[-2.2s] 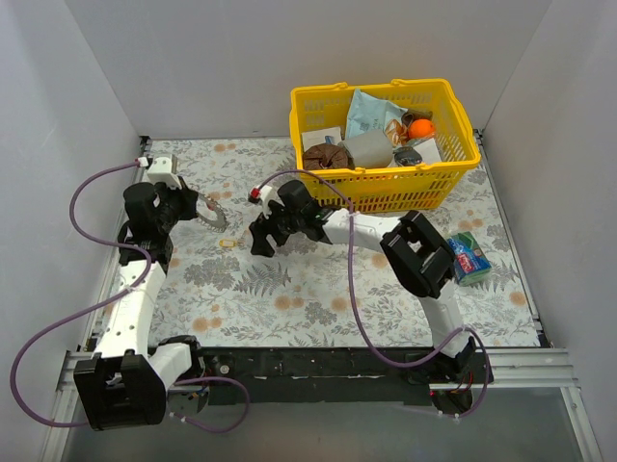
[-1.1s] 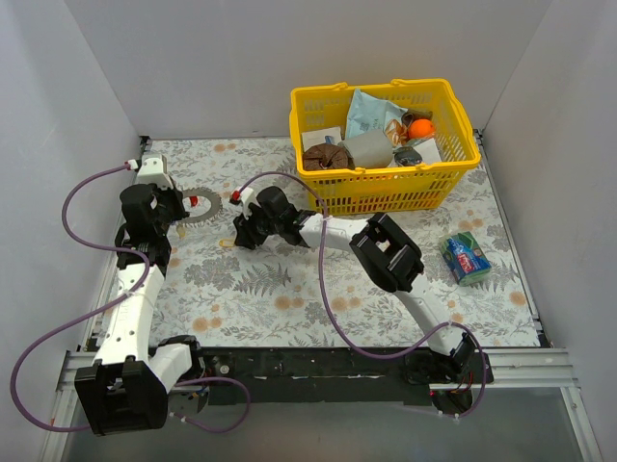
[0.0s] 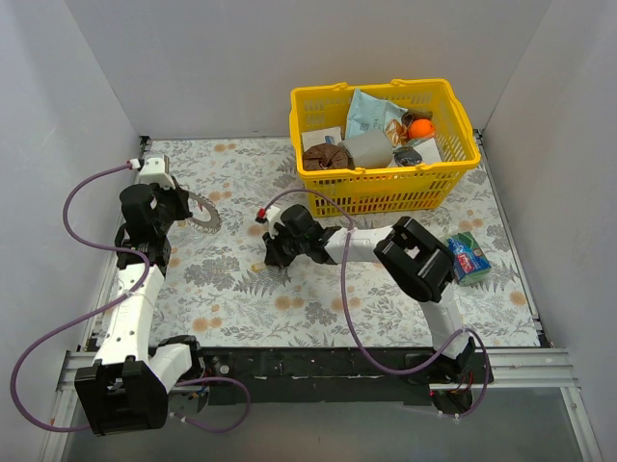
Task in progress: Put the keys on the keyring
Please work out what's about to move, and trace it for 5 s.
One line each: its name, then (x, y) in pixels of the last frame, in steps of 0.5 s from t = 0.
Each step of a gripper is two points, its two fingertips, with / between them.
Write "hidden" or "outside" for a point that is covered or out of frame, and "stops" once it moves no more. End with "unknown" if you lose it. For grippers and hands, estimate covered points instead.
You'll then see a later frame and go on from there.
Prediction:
large metal keyring: (202, 213) (234, 214) (269, 225) (278, 239) (281, 255) (280, 258) stops
key with yellow tag: (263, 266) (290, 275) (316, 282) (320, 283) (320, 283) (320, 283) (319, 285) (316, 283) stops
robot's left gripper: (185, 191)/(187, 191) (217, 192)/(218, 192) (256, 205)/(257, 205) (275, 223)/(276, 224) (272, 228)/(273, 229) (273, 236)/(274, 237) stops
robot's right gripper: (267, 261)/(267, 261) (296, 273)/(296, 273) (326, 278)/(326, 278) (325, 268)/(334, 261) (322, 286)/(340, 266) (323, 291)/(333, 279) (321, 291)/(328, 283) (324, 285)/(324, 284) (324, 282)/(324, 282) (314, 296)/(323, 280) (319, 287)/(323, 280)

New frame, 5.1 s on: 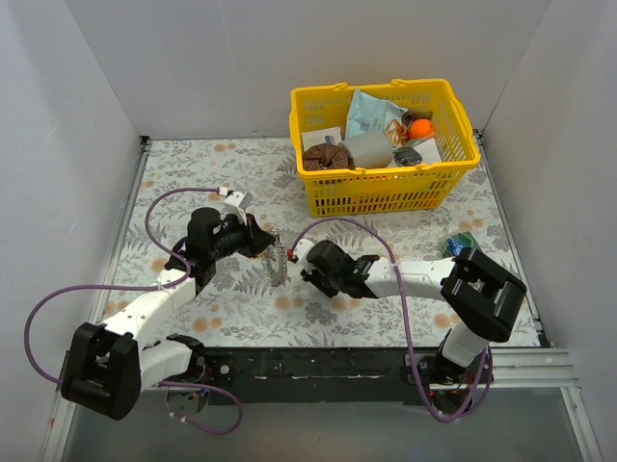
large metal keyring: (276, 260) (276, 260) (277, 260) (279, 262) (282, 266) (285, 270) (290, 279) (298, 286) (302, 290) (308, 290) (310, 291)
key with yellow tag: (313, 278) (315, 279) (317, 280) (319, 280) (322, 275) (324, 271) stops
robot's left gripper: (274, 237)/(275, 237) (274, 237)/(275, 237) (274, 237)/(275, 237) (274, 237)/(275, 237) (276, 237)/(276, 238) (282, 249)/(283, 250) (285, 256)/(286, 257) (292, 268)/(292, 269) (299, 266)/(300, 267) (304, 268)/(304, 269) (306, 271)/(307, 272)
robot's right gripper: (320, 286)/(323, 281) (323, 283)/(323, 283) (318, 277)/(318, 277) (319, 281)/(319, 281) (318, 274)/(318, 274) (319, 267)/(319, 267) stops

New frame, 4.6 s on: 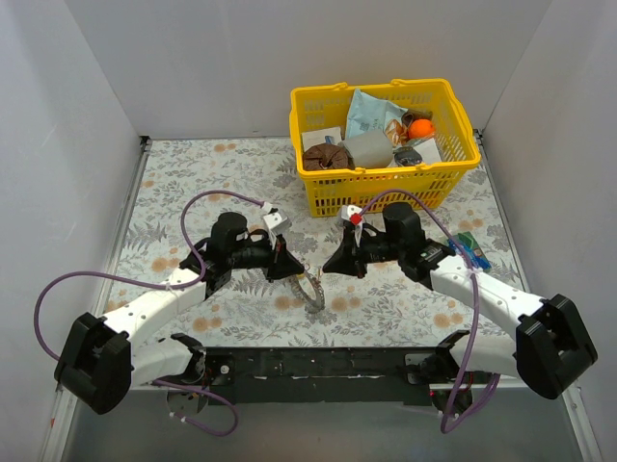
key with yellow tag: (325, 270) (322, 269) (318, 273) (316, 276) (314, 277) (314, 278) (316, 278) (332, 295) (340, 306) stops
robot's right gripper: (322, 268)/(322, 268) (319, 266)/(319, 266) (315, 269)/(315, 269) (314, 270)/(314, 270) (313, 269)/(313, 269) (315, 273)/(315, 273) (315, 273)/(315, 273) (315, 269)/(315, 268) (328, 276)/(333, 267) (332, 308)/(341, 295) (335, 309)/(342, 301)

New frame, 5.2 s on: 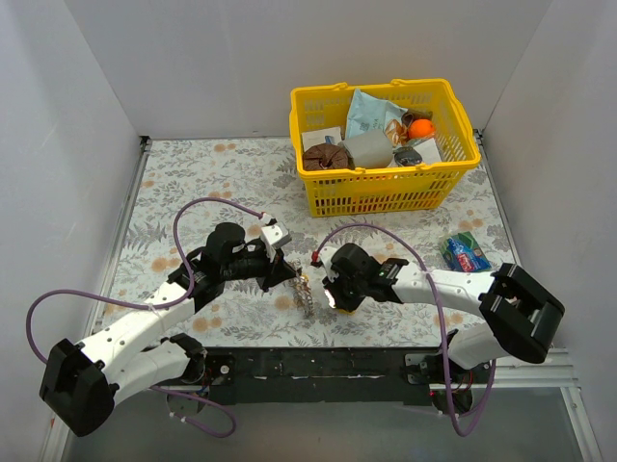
key with yellow tag: (339, 306) (336, 303) (340, 277) (331, 275) (322, 274) (314, 273) (310, 276) (307, 279) stops
robot's right gripper: (336, 306)/(337, 304) (335, 302)/(335, 302) (336, 273)/(336, 273) (329, 270)/(329, 270) (322, 267)/(322, 267) (310, 272)/(310, 272) (304, 276)/(304, 276) stops

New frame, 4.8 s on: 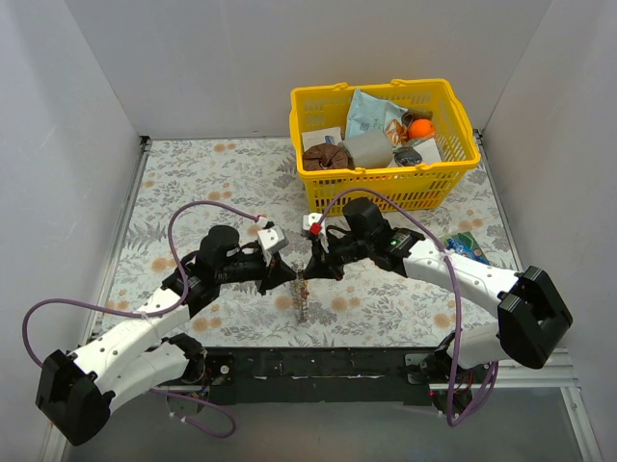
large metal keyring: (302, 295) (302, 294) (302, 293) (302, 293) (303, 294) (303, 295) (309, 294) (317, 295) stops
key with yellow tag: (305, 280) (305, 281) (305, 280) (306, 281) (307, 281) (307, 282) (311, 282) (319, 285) (323, 286) stops
robot's left gripper: (296, 274)/(297, 275) (297, 273)/(298, 274) (299, 272)/(300, 273) (302, 271)/(302, 272) (303, 270)/(303, 272) (303, 271)/(303, 273) (299, 259)/(305, 274) (305, 270)/(307, 283) (315, 272)/(316, 282) stops
robot's right gripper: (303, 275)/(303, 275) (303, 275)/(303, 273) (312, 277)/(316, 247) (309, 278)/(308, 266) (306, 277)/(305, 266) (304, 271)/(304, 271) (311, 272)/(311, 272) (321, 278)/(321, 278) stops

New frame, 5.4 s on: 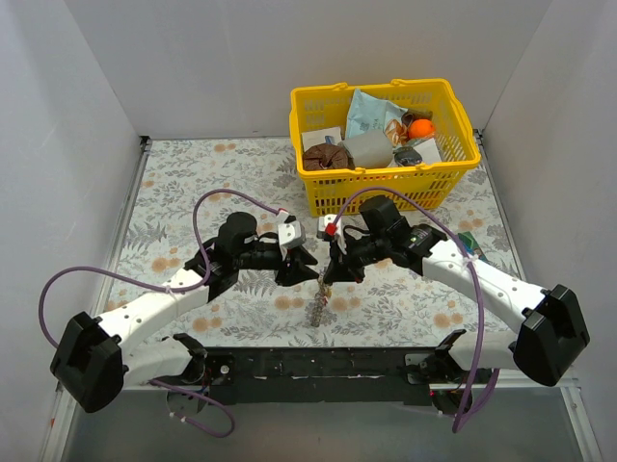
robot's left gripper: (318, 264)/(320, 275) (321, 270)/(322, 277) (322, 277)/(322, 278) (319, 279)/(319, 280) (319, 272)/(319, 273) (319, 272)/(320, 273) (320, 274)/(320, 275) (321, 258)/(324, 273) (322, 266)/(323, 279) (325, 270)/(325, 279) (329, 276)/(329, 278)
robot's right gripper: (323, 280)/(323, 280) (323, 278)/(323, 278) (323, 277)/(323, 277) (325, 275)/(329, 254) (327, 276)/(329, 252) (322, 274)/(322, 263) (320, 273)/(320, 273) (324, 272)/(324, 272) (327, 276)/(327, 276) stops

